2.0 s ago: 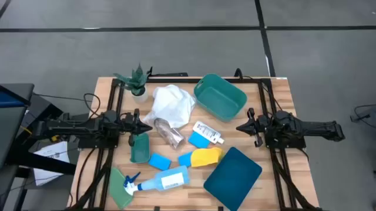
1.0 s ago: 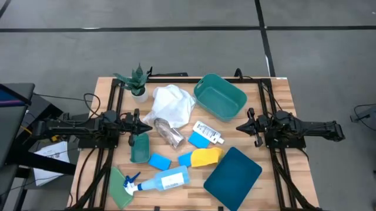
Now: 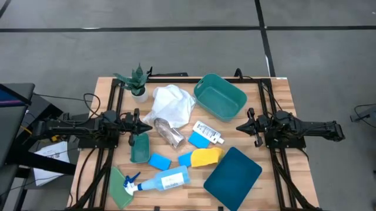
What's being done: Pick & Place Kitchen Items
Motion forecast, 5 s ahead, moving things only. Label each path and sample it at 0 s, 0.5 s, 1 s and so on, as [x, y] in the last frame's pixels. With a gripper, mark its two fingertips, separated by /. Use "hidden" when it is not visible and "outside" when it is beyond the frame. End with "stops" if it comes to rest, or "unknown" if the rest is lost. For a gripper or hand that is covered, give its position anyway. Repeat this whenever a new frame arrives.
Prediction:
robot's left gripper: [153, 127]/[153, 127] [142, 100]/[142, 100] [132, 94]/[132, 94] [128, 96]/[128, 96] [97, 88]/[95, 94] [128, 67]/[127, 79] [178, 63]/[187, 80] [185, 88]/[190, 103] [175, 91]/[181, 103] [169, 96]/[175, 107] [168, 102]/[172, 111]
robot's right gripper: [236, 128]/[236, 128] [236, 128]/[236, 128] [241, 124]/[241, 124] [263, 99]/[263, 99] [293, 83]/[293, 83] [298, 81]/[298, 81] [293, 82]/[293, 82] stops

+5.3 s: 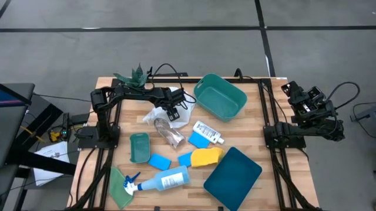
white cloth: [173, 107] [174, 109] [176, 114] [180, 128] [183, 132] [185, 129] [188, 127] [190, 123] [191, 119] stops
robot's left gripper: [169, 104]/[172, 110] [171, 110]/[172, 111] [174, 108]/[174, 108] [173, 127]/[173, 127] [176, 130]/[176, 130] [180, 126]/[180, 126] [184, 119]/[184, 119] [185, 110]/[185, 110] [184, 101]/[184, 101] stops
robot's right gripper: [293, 82]/[293, 82] [293, 82]/[293, 82] [292, 82]/[292, 82] [279, 85]/[279, 85] [243, 87]/[243, 87] [209, 99]/[209, 92] [187, 110]/[186, 101] [185, 113]/[184, 103] [184, 113]/[183, 104] [183, 113]/[182, 104] [183, 109]/[182, 107]

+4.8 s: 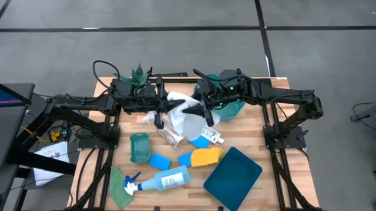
white cloth: [190, 116] [190, 115] [189, 115] [188, 111] [193, 101] [205, 90] [214, 87] [219, 93] [221, 97] stops
robot's left gripper: [185, 100]/[185, 100] [185, 100]/[185, 100] [174, 96]/[174, 101] [162, 104]/[162, 114] [163, 119]/[164, 126] [166, 133]/[166, 138] [166, 139]/[166, 140] [166, 137]/[166, 138] [167, 135]/[167, 136] stops
robot's right gripper: [183, 111]/[182, 105] [182, 108]/[182, 107] [182, 107]/[182, 107] [182, 100]/[182, 100] [187, 91]/[187, 91] [202, 78]/[202, 78] [209, 75]/[209, 75] [217, 80]/[217, 80] [216, 90]/[216, 90] [214, 95]/[214, 95] [214, 94]/[214, 94]

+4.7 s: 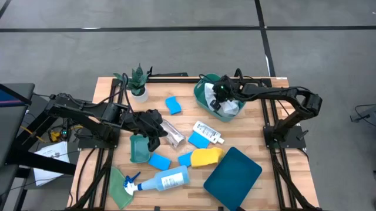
robot's right gripper: [214, 95]/[214, 95] [215, 93]/[215, 93] [214, 95]/[215, 94] [213, 95]/[217, 92] [215, 92]/[221, 86] [216, 93]/[218, 91] [214, 96]/[214, 96] [214, 102]/[214, 102] [216, 96]/[216, 96] [221, 86]/[221, 86] [233, 81]/[233, 81]

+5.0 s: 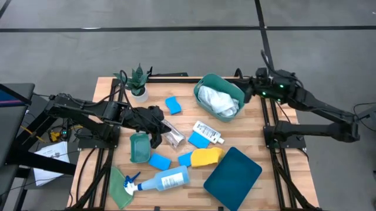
robot's left gripper: [171, 130]/[171, 130] [170, 132]/[171, 132] [166, 144]/[166, 145] [161, 143]/[161, 147] [167, 153]/[166, 159] [167, 156]/[165, 161] [165, 156]/[164, 160] [159, 158]/[157, 162] [162, 158]/[160, 162] stops
robot's right gripper: [233, 81]/[233, 81] [233, 86]/[233, 86] [233, 89]/[233, 89] stops

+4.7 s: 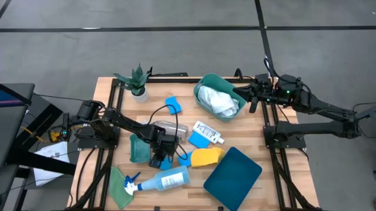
blue sponge: [162, 162] [163, 162] [165, 163] [166, 161] [167, 154] [169, 147] [153, 144] [140, 141] [139, 143] [140, 147] [140, 148]
robot's left gripper: [164, 156]/[162, 161] [162, 157]/[161, 160] [164, 161]/[164, 161] [167, 155]/[167, 155] [170, 144]/[170, 144] [164, 144]/[164, 144] [147, 142]/[147, 142] [132, 138]/[132, 138] [133, 142]/[133, 142] [135, 145]/[135, 145] [134, 145]/[134, 145]

